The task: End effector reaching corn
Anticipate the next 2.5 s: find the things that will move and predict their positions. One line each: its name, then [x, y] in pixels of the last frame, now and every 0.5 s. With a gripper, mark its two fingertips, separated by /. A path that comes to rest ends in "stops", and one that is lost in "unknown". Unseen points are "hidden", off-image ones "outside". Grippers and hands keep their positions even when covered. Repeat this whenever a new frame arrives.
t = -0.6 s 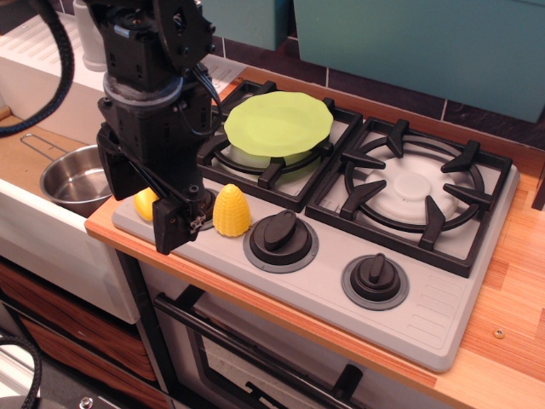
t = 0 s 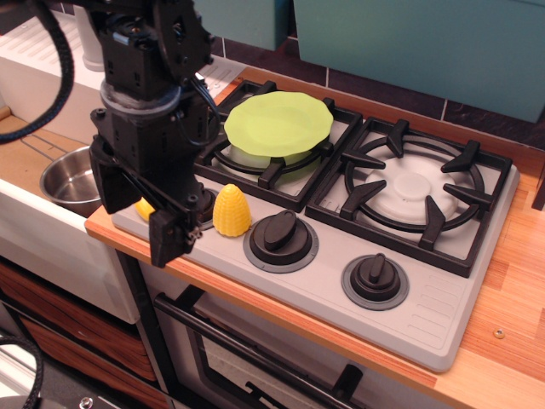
black robot gripper: [121, 209]/[168, 262] [155, 198]/[204, 249] [190, 187]/[241, 235] [203, 177]/[253, 223] [206, 174]/[254, 220] [217, 175]/[263, 219]

